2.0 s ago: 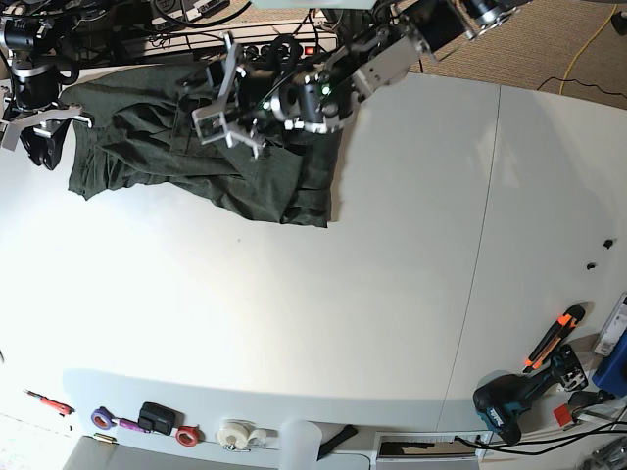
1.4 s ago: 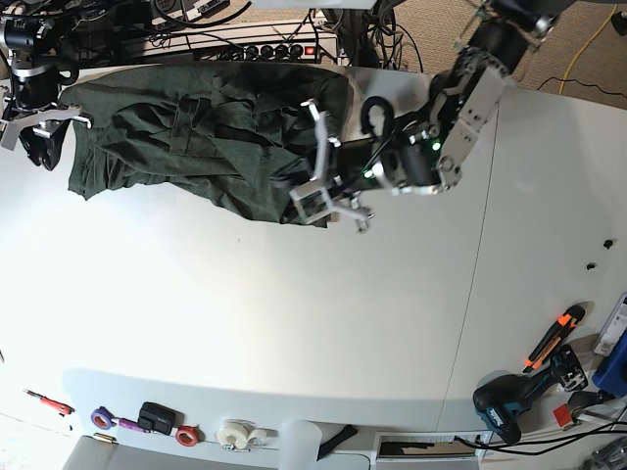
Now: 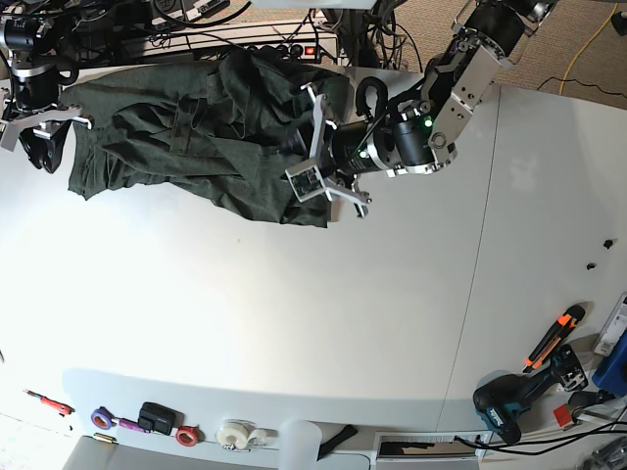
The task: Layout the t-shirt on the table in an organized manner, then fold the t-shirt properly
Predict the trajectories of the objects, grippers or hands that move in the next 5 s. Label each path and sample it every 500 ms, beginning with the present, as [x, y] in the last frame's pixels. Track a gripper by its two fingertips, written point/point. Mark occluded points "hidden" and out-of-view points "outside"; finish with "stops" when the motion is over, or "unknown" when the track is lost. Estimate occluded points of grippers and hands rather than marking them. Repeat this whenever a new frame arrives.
dark green t-shirt: [218, 134] [218, 134] [218, 134] [218, 134] [217, 135] [217, 135] [217, 135] [217, 135] [222, 136] [232, 138] [254, 144]
robot's left gripper: [285, 180]/[276, 161] [300, 165]/[288, 143] [303, 173]/[298, 164] [254, 185]/[254, 184] [212, 231]/[211, 228] [240, 279]/[219, 253] [282, 273]/[262, 249] [282, 274]/[261, 250] [284, 273]/[264, 249] [339, 295]/[321, 279] [386, 243]/[370, 228]
robot's right gripper: [62, 164]/[51, 161] [62, 164]/[51, 161] [62, 164]/[51, 161] [63, 165]/[52, 162] [63, 165]/[52, 162] [56, 167]/[30, 158] [66, 164]/[58, 151] [108, 159]/[101, 149] [116, 152]/[115, 150] [145, 172]/[144, 171] [200, 212]/[198, 213]

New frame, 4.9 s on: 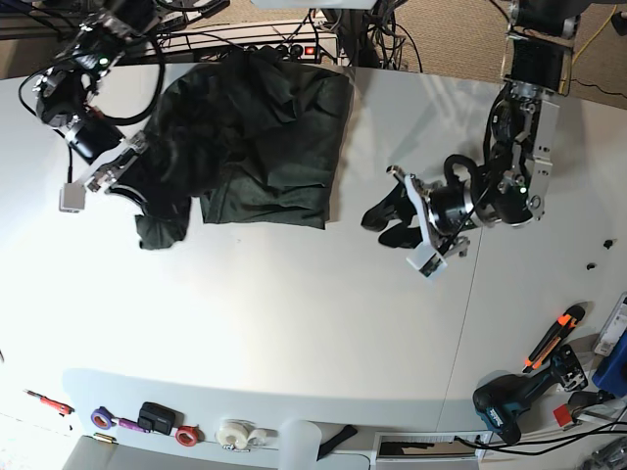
dark green t-shirt: [250, 144] [271, 145] [279, 145] [284, 145] stops
robot's left gripper: [384, 243]/[368, 228] [387, 242]/[372, 227] [388, 242]/[372, 227] [387, 242]/[372, 227] [387, 243]/[372, 228] [387, 245]/[371, 229] [387, 245]/[371, 229] [387, 245]/[371, 229] [387, 245]/[371, 229] [387, 245]/[371, 229] [356, 231]/[355, 230]
robot's right gripper: [180, 208]/[178, 209] [289, 188]/[286, 190] [329, 179]/[323, 183] [370, 182]/[346, 205] [255, 201]/[230, 205] [279, 178]/[276, 179] [279, 177]/[276, 178] [297, 126]/[295, 127] [310, 120]/[299, 129] [350, 79]/[341, 91] [272, 196]/[272, 197]

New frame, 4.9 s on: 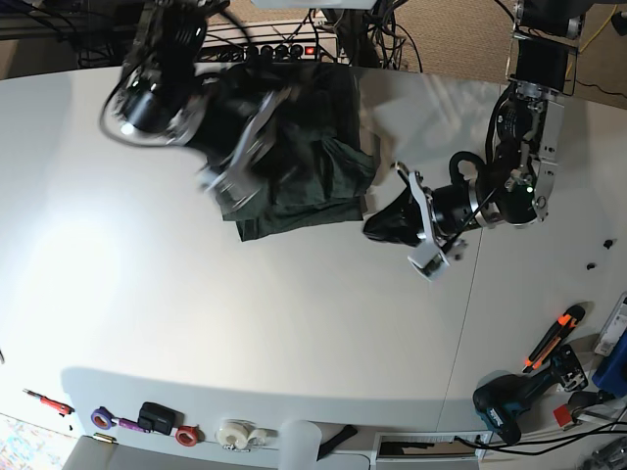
dark green t-shirt: [285, 146] [284, 146] [284, 146] [287, 150] [288, 151] [283, 146] [275, 137] [281, 136] [282, 136] [275, 138] [151, 151]
robot's left gripper: [369, 236]/[368, 234] [284, 163]/[284, 162] [275, 86]/[275, 85] [329, 80]/[328, 80] [334, 121]/[334, 121] [343, 141]/[343, 140] [323, 193]/[322, 193] [313, 249]/[312, 248] [353, 311]/[352, 311] [434, 304]/[433, 304] [428, 299]/[427, 299]
robot's right gripper: [308, 168]/[306, 170] [266, 178]/[266, 178] [262, 186]/[261, 186] [256, 190]/[255, 190] [255, 186]/[255, 186] [246, 171]/[246, 171] [239, 130]/[238, 130] [212, 162]/[211, 162] [283, 194]/[282, 194] [276, 124]/[276, 125] [151, 145]/[150, 145]

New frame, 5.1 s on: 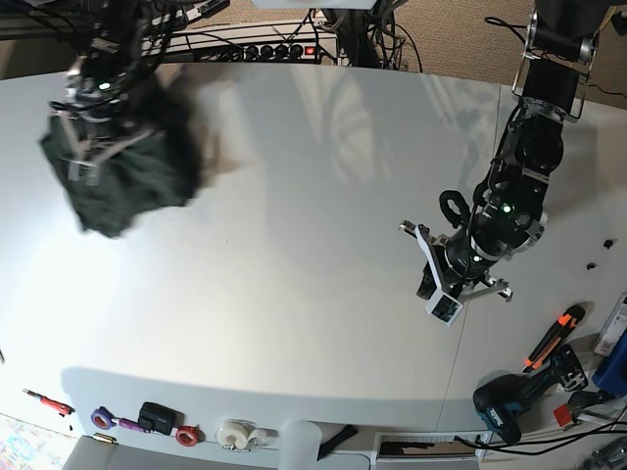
dark green t-shirt: [121, 154] [88, 175] [87, 172] [87, 171] [88, 171] [88, 171] [88, 172] [88, 174] [87, 173] [86, 170] [81, 171]
robot's left gripper: [426, 299]/[425, 298] [420, 295]/[420, 295] [409, 292]/[408, 292] [351, 251]/[351, 250] [351, 253]/[350, 253] [350, 253]/[350, 253] [346, 250]/[345, 249] [346, 249]/[345, 249] [347, 243]/[346, 242] stops
robot's right gripper: [116, 144]/[116, 144] [62, 180]/[62, 180] [42, 220]/[42, 220] [81, 165]/[80, 165] [142, 154]/[142, 154] [85, 188]/[84, 188] [83, 211]/[83, 211] [76, 234]/[76, 234] [61, 251]/[61, 251] [71, 174]/[71, 174] [81, 166]/[81, 166]

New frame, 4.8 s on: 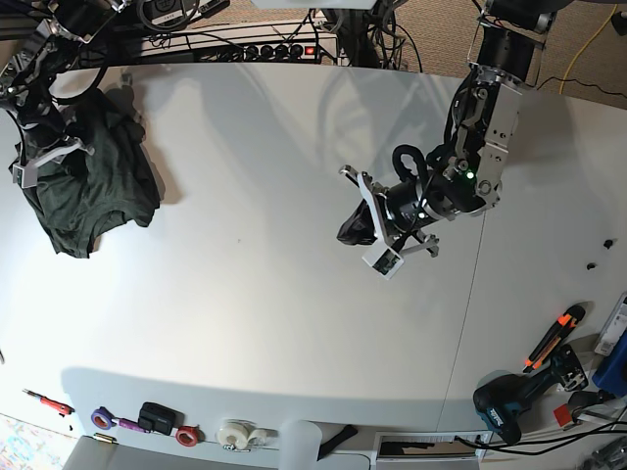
dark green t-shirt: [86, 170] [74, 173] [61, 176] [49, 178] [44, 164] [44, 164] [46, 162] [49, 161] stops
robot's right gripper: [89, 168]/[89, 168] [64, 165]/[64, 165] [64, 158]/[63, 157] [54, 152]/[54, 152] [41, 171]/[41, 170] [24, 162]/[23, 162] [58, 130]/[58, 130] [103, 141]/[102, 141] [12, 115]/[11, 114] [26, 128]/[26, 128] [10, 125]/[10, 125]

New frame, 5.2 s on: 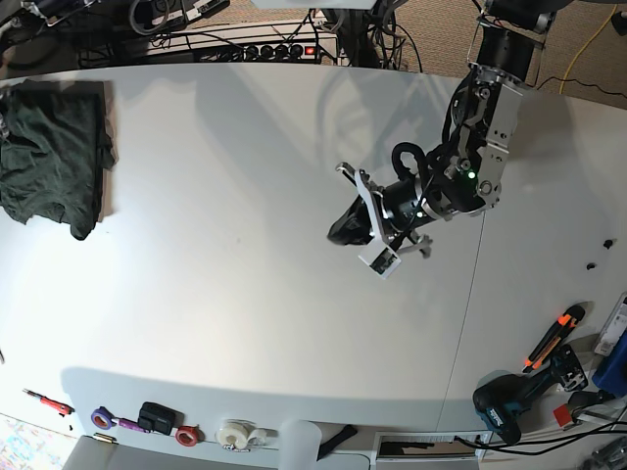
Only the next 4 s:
robot's left gripper: [335, 243]/[334, 243] [310, 226]/[310, 225] [437, 187]/[436, 186] [520, 77]/[519, 77] [529, 26]/[529, 26] [533, 33]/[532, 33] [505, 48]/[505, 49] [410, 34]/[409, 34] [409, 24]/[408, 24]
robot's right gripper: outside outside [17, 116]/[17, 116] [154, 39]/[154, 39] outside outside [217, 11]/[217, 11] outside [240, 23]/[240, 22]

